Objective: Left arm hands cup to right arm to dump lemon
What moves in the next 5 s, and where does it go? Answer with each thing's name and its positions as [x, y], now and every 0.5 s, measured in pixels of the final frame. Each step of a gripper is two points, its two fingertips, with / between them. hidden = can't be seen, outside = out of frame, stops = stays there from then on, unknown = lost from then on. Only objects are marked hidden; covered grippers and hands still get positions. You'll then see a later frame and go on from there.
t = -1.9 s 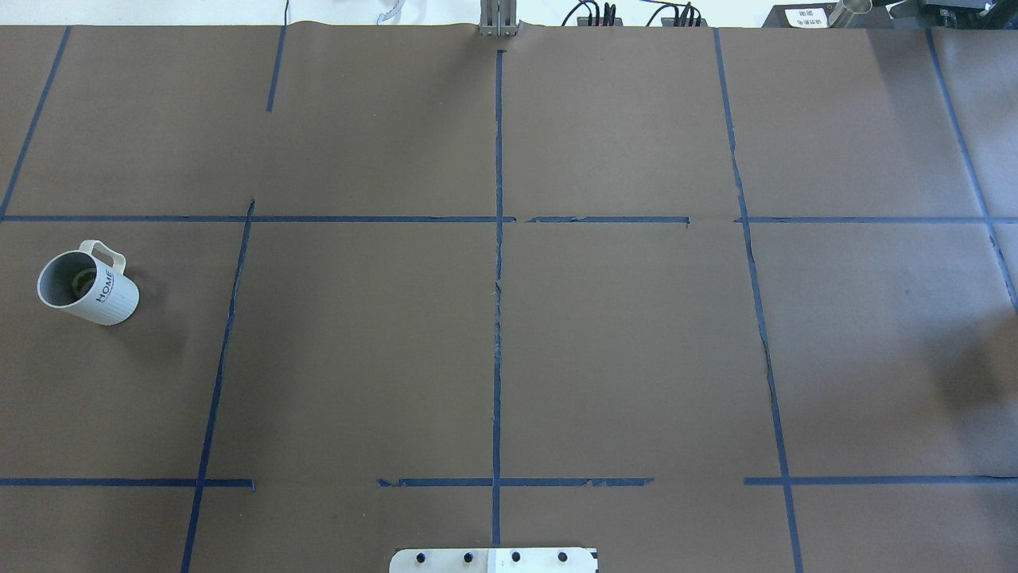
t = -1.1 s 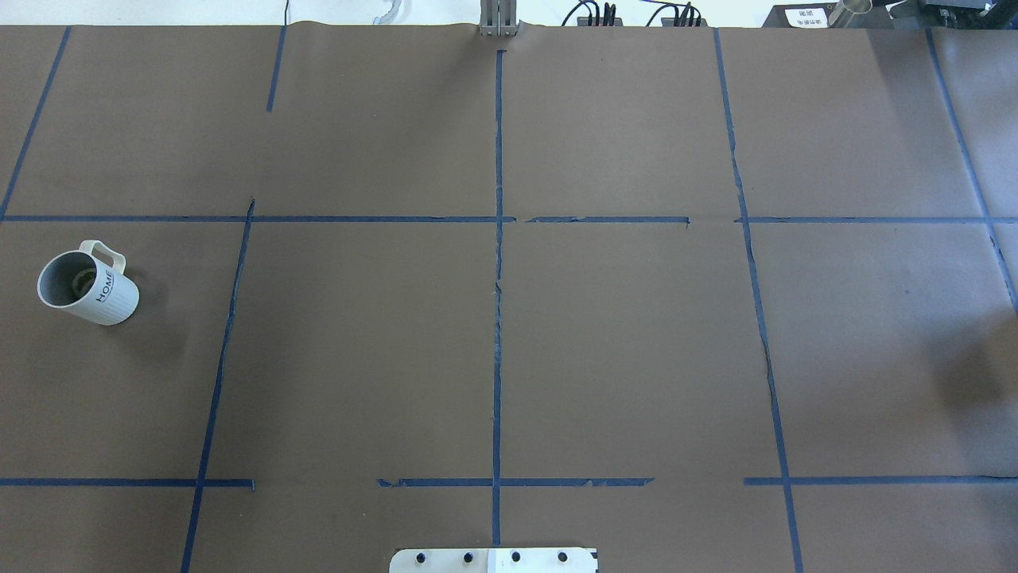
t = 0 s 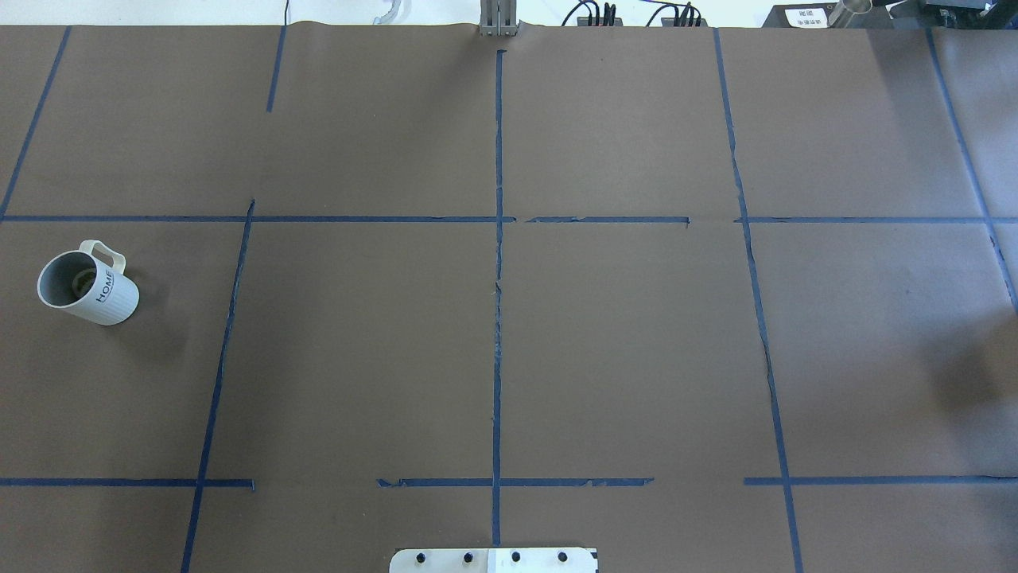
white mug: [89, 285] [89, 285] [89, 285] [89, 285] [89, 285] [105, 276] [159, 248] [260, 211] [361, 201] [420, 179] [461, 175]
lemon: [86, 283] [86, 283] [86, 283] [86, 283] [86, 283] [86, 283] hidden hidden [363, 207] [421, 186] [461, 182]
robot's left gripper: outside outside outside/[6, 274] outside/[45, 276] [12, 284]/[70, 290] [45, 288]/[65, 290] [109, 249]/[112, 249] [229, 218]/[232, 218] [334, 211]/[337, 210] [387, 188]/[391, 187] [427, 187]/[430, 185]
robot's right gripper: outside outside outside outside outside outside outside [965, 178]/outside [818, 160]/[883, 147] [676, 192]/[743, 172] [561, 216]/[632, 193]

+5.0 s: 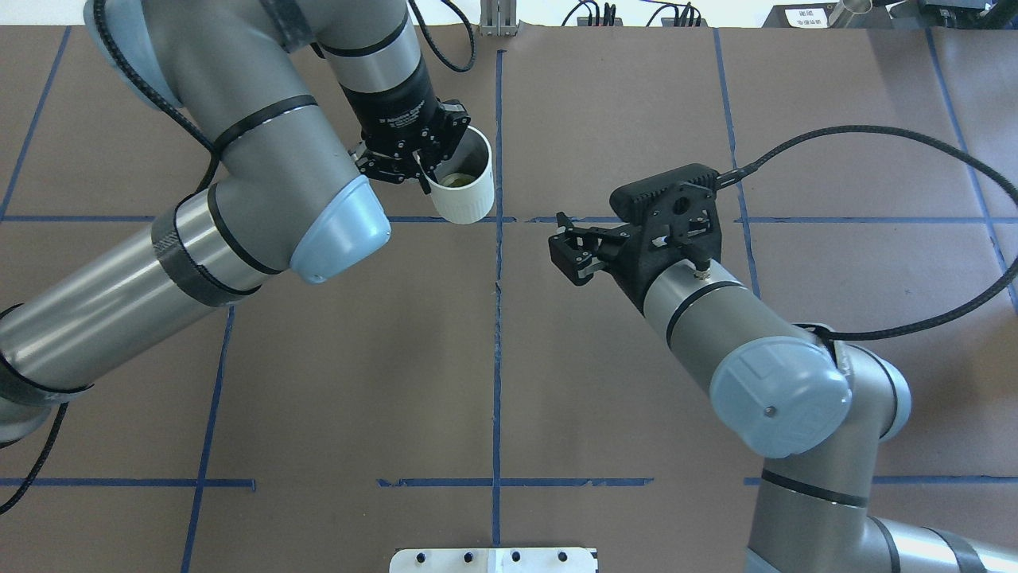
white mug: [460, 175] [504, 180] [545, 197] [555, 214] [561, 220] [564, 222] [564, 225] [563, 228] [632, 231] [763, 240] [894, 248]
lemon: [460, 181] [502, 188] [543, 205] [552, 224] hidden hidden hidden [563, 248] [600, 248] hidden hidden
robot's left gripper: [425, 186]/[428, 184] [489, 194]/[492, 193] [511, 210]/[514, 209] [521, 229]/[524, 227] [528, 239]/[531, 238] [531, 242]/[534, 240] [532, 242]/[539, 239] [485, 231]/[555, 193] [442, 210]/[518, 166] [425, 211]/[499, 168] [420, 212]/[494, 169]
robot's right gripper: [564, 215]/[634, 193] [531, 234]/[603, 210] [526, 241]/[598, 216] [524, 241]/[596, 216] [525, 242]/[597, 217] [527, 244]/[597, 218] [527, 249]/[589, 224] [533, 256]/[593, 230] [673, 250]/[737, 226] [799, 232]/[866, 227] [899, 232]/[955, 240]

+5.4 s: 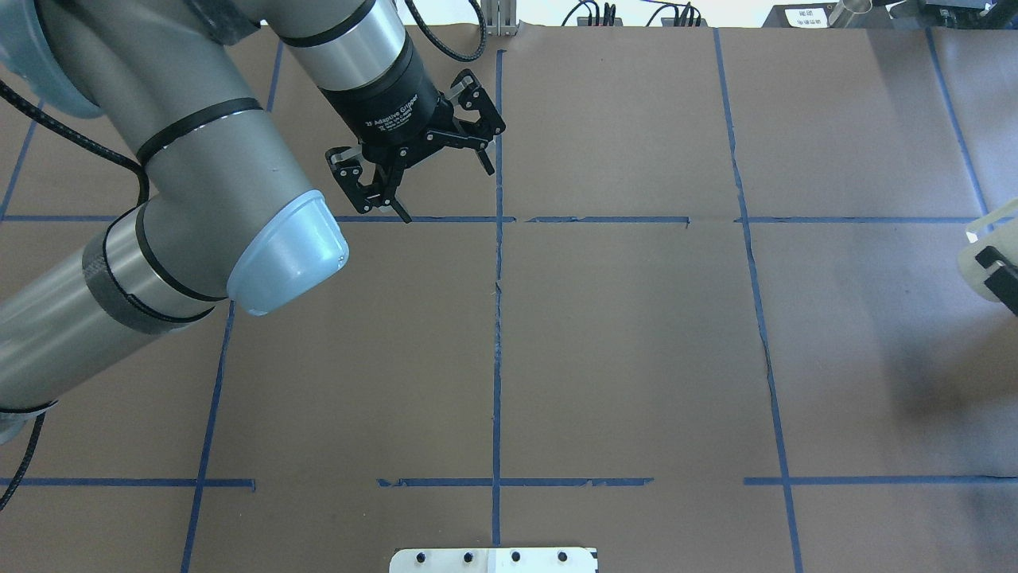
white mug: [997, 255] hidden hidden hidden hidden hidden hidden hidden hidden [1015, 215] [958, 155]
robot's left gripper: [411, 215]/[485, 172] [408, 219]/[483, 176] [408, 217]/[483, 174] [404, 218]/[478, 176] [404, 218]/[477, 176] [401, 214]/[474, 173] [391, 211]/[465, 170] [390, 208]/[465, 167] [389, 206]/[463, 165] [389, 203]/[464, 162] [393, 196]/[468, 156]
robot's right gripper: [981, 249]/outside outside outside outside outside outside outside outside outside outside [937, 144]/[940, 175]

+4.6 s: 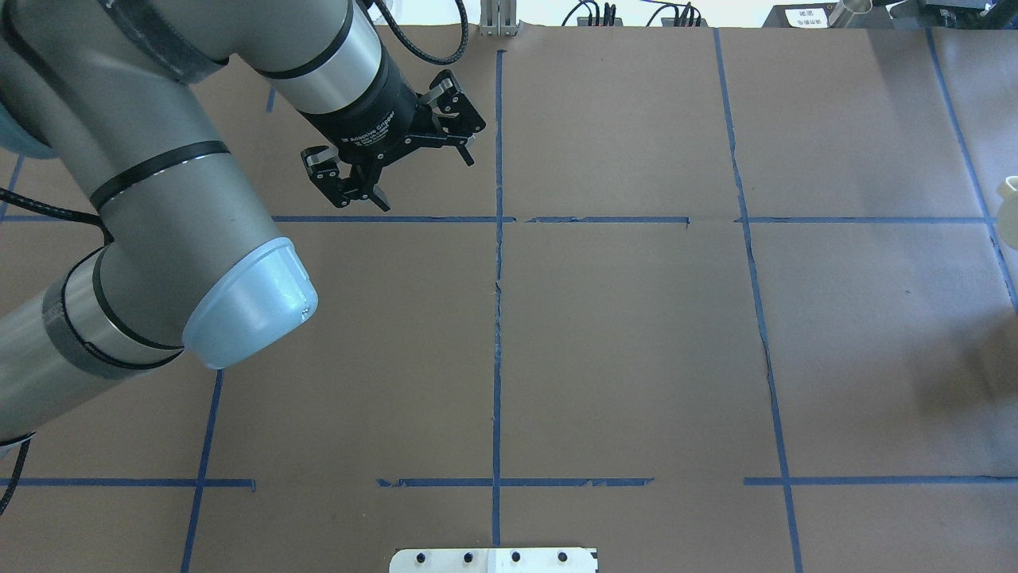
white mug: [1015, 215] [948, 152] [867, 126] [731, 129] [645, 156] [618, 177] [595, 197] [585, 212] [576, 226] stops
robot's left gripper: [389, 202]/[464, 161] [394, 196]/[469, 157] [422, 188]/[499, 153] [444, 174]/[521, 147] [449, 171]/[525, 146] [465, 165]/[539, 142] [482, 189]/[555, 168] [496, 219]/[568, 200] [504, 233]/[573, 218] [509, 234]/[569, 221] [533, 232]/[547, 229]
robot's right gripper: outside [920, 141]/[929, 169] [798, 122]/[835, 133] [660, 142]/[710, 144] [598, 173]/[653, 166] [569, 191]/[627, 182] [557, 214]/[615, 202] [546, 221]/[604, 210] [540, 232]/[599, 219] stops

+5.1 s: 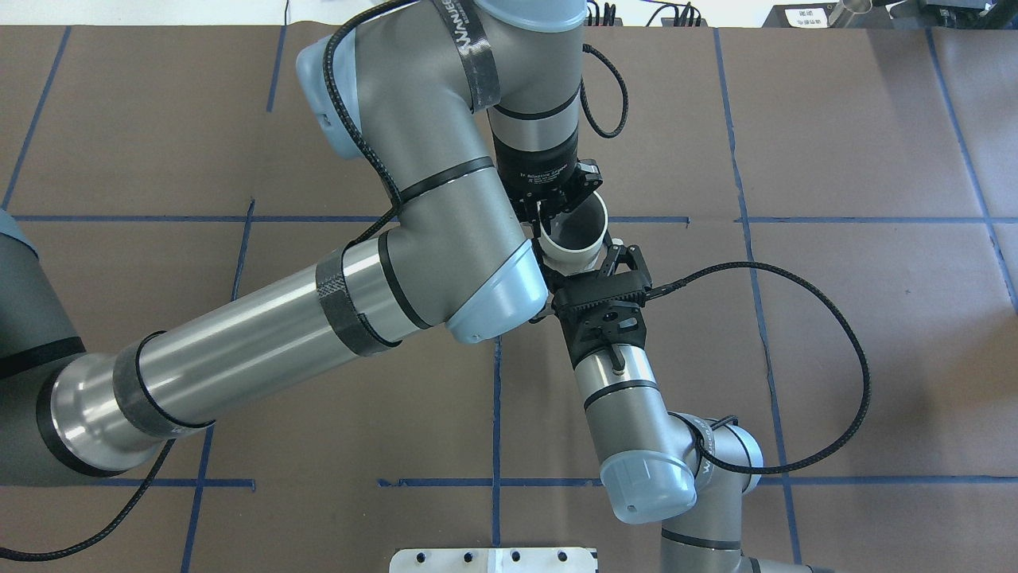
white mug: [573, 232] [575, 235] [574, 216] [549, 188] [453, 210] [367, 222] [280, 234] [163, 231] [88, 257] [75, 274] [68, 287]
robot's left gripper: [538, 231]/[543, 230] [540, 231]/[545, 229] [541, 222]/[545, 221] [521, 181]/[525, 179] [422, 216]/[426, 215] [369, 233]/[373, 232] [248, 233]/[252, 233] [104, 223]/[108, 223] [47, 250]/[51, 251] [35, 273]/[39, 272] [30, 281]/[33, 281]
robot's right gripper: [535, 238]/[595, 225] [530, 256]/[598, 240] [534, 269]/[599, 252] [534, 271]/[598, 254] [543, 249]/[607, 232] [615, 207]/[677, 189] [767, 178]/[828, 159] [950, 187]/[1010, 167] [1009, 215]/outside [1015, 224]/outside [1014, 224]/outside

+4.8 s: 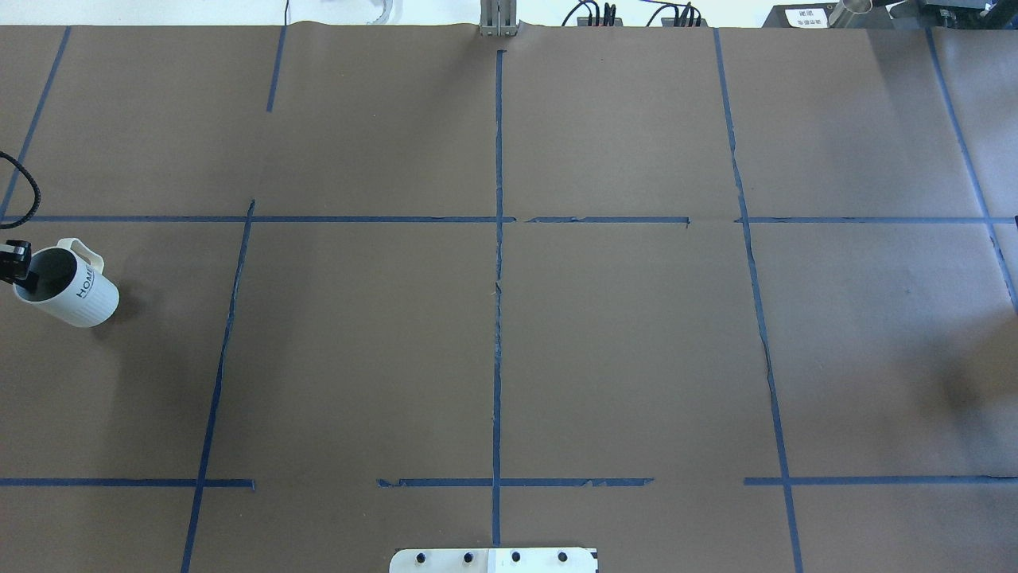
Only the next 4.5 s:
robot's left gripper: [29, 281]/[33, 281] [28, 282]/[36, 282] outside/[50, 264] outside outside outside outside outside outside outside
robot's right gripper: [1014, 224]/outside [1014, 224]/outside outside outside outside stops

